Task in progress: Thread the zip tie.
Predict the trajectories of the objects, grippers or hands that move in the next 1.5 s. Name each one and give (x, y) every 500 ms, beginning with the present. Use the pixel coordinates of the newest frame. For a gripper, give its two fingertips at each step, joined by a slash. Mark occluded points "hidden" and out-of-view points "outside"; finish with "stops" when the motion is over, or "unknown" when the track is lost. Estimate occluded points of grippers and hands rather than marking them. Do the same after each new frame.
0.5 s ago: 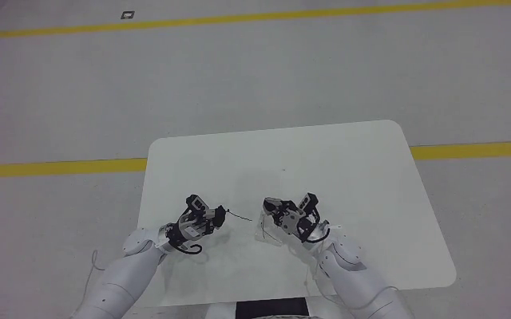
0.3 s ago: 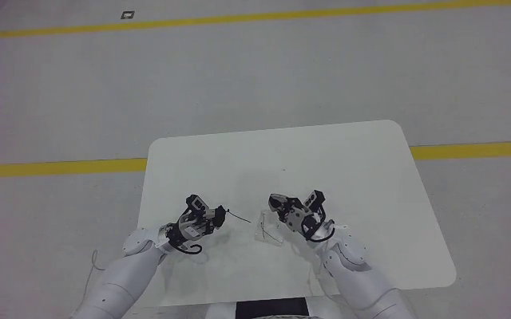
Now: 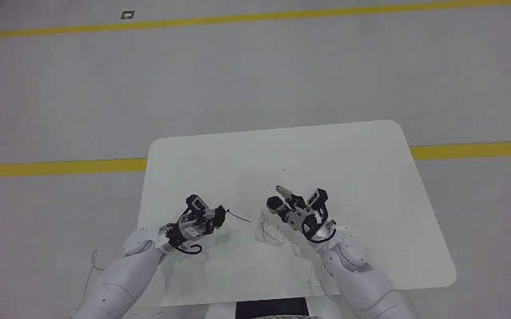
black zip tie: (234, 215) (234, 215) (228, 210) (223, 205)
robot's left gripper: (225, 212)/(225, 211) (225, 212)/(225, 211) (226, 208)/(226, 208) (210, 201)/(210, 201)
robot's right gripper: (277, 186)/(269, 198) (278, 189)/(276, 204) (277, 189)/(281, 197) (283, 185)/(288, 190)

